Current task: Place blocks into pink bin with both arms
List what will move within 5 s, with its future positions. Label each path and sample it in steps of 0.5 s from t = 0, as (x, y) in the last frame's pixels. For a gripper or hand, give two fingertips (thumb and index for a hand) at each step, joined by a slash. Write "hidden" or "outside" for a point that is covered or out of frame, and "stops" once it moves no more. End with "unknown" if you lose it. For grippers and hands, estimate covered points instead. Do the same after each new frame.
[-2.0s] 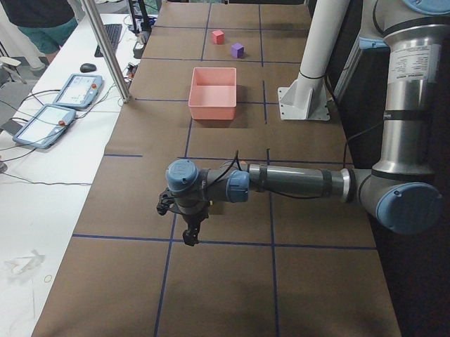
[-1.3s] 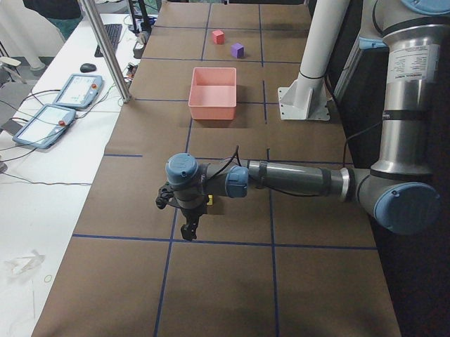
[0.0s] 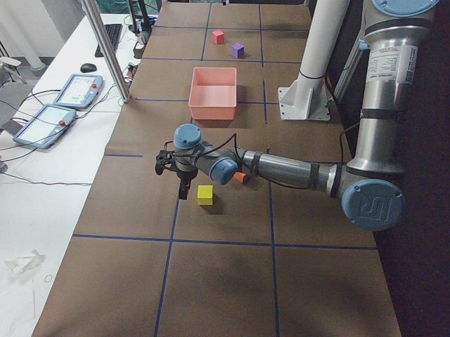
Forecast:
yellow block: (205, 195) (205, 195) (205, 195) (204, 190) (201, 166) (197, 127) (204, 87) (215, 91) (225, 95) stops
robot's left gripper: (184, 198)/(189, 178) (195, 197)/(198, 178) (202, 201)/(205, 183) (208, 201)/(211, 186) (201, 176)/(203, 165) (194, 128)/(196, 119) (209, 95)/(209, 87) (223, 88)/(222, 81) (222, 91)/(222, 79) (220, 92)/(220, 80) (219, 93)/(219, 82)
robot's right gripper: (224, 6)/(221, 0) (224, 6)/(221, 0) (224, 6)/(221, 0) (224, 6)/(221, 1) (224, 6)/(221, 1) (224, 6)/(221, 1) (221, 6)/(218, 1) (219, 6)/(215, 1) (217, 12)/(211, 7) (219, 21)/(212, 16) (220, 30)/(215, 25)

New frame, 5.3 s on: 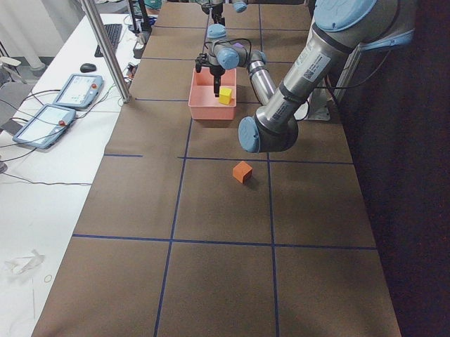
red block: hidden hidden hidden (218, 37) (216, 43) (215, 49) (218, 60) (222, 73) (225, 84) stops
robot's left gripper: (216, 98)/(218, 86) (197, 118)/(204, 106) (182, 148)/(194, 135) (181, 165)/(194, 150) (188, 185)/(199, 169) (197, 190)/(205, 172) (214, 176)/(220, 159) (229, 164)/(236, 149) (234, 164)/(244, 151) (234, 165)/(245, 153) (235, 171)/(246, 159)
robot's right gripper: (222, 32)/(216, 27) (222, 35)/(216, 30) (220, 39)/(214, 34) (220, 40)/(216, 37) (212, 43)/(210, 39) (213, 51)/(213, 47) (216, 63)/(218, 58) (214, 68)/(217, 60) (213, 65)/(215, 57) stops

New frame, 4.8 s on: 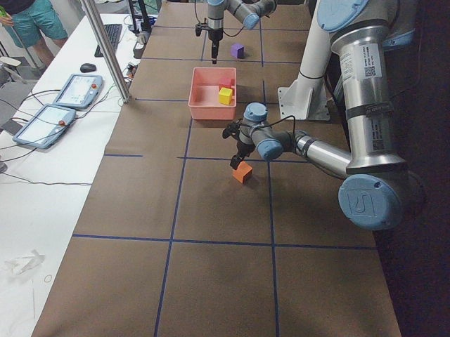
orange block: (242, 172) (242, 172) (242, 172) (244, 170) (244, 154) (233, 116) (226, 105) (221, 104) (216, 104) stops
bystander's hand: (11, 20)/(13, 25) (11, 20)/(13, 25) (11, 20)/(14, 25) (11, 20)/(14, 25) (9, 19)/(11, 24) (9, 19)/(11, 23) outside outside outside outside (30, 8)/(30, 13)
robot's left gripper: (235, 168)/(246, 156) (236, 174)/(246, 162) (235, 176)/(246, 164) (240, 175)/(248, 167) (241, 165)/(247, 156) (228, 125)/(233, 116) (219, 95)/(221, 87) (212, 88)/(214, 76) stops
robot's right gripper: (214, 64)/(215, 56) (214, 64)/(216, 56) (214, 64)/(216, 56) (215, 63)/(216, 55) (210, 52)/(210, 44) (210, 39)/(207, 32) (217, 35)/(212, 29) (222, 37)/(216, 31) (232, 45)/(225, 40) (240, 50)/(233, 44) (242, 53)/(236, 49)

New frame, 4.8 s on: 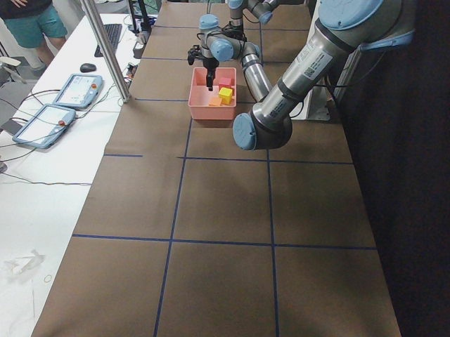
purple block: hidden hidden hidden (221, 53) (213, 70) (208, 82) (211, 85) stops
bystander's hand: (26, 1)/(25, 6) (37, 17)/(38, 23) (39, 31)/(40, 37) (37, 44)/(38, 50) (40, 46)/(41, 52) (42, 47)/(43, 53) (43, 45)/(43, 51) (38, 48)/(38, 54) (34, 51)/(34, 57) stops
robot's left gripper: (211, 91)/(213, 79) (207, 94)/(211, 82) (188, 117)/(197, 105) (171, 161)/(183, 145) (174, 190)/(187, 171) (188, 212)/(199, 191) (195, 221)/(206, 200) (207, 239)/(214, 215) (208, 241)/(213, 216) (205, 238)/(211, 214) (205, 238)/(211, 214)
robot's right gripper: (243, 52)/(235, 47) (241, 53)/(236, 50) (235, 55)/(231, 51) (224, 56)/(222, 51) (212, 65)/(213, 59) (205, 73)/(209, 65) (202, 63)/(204, 55) (196, 36)/(195, 30) (202, 14)/(198, 8) (223, 2)/outside (229, 1)/outside

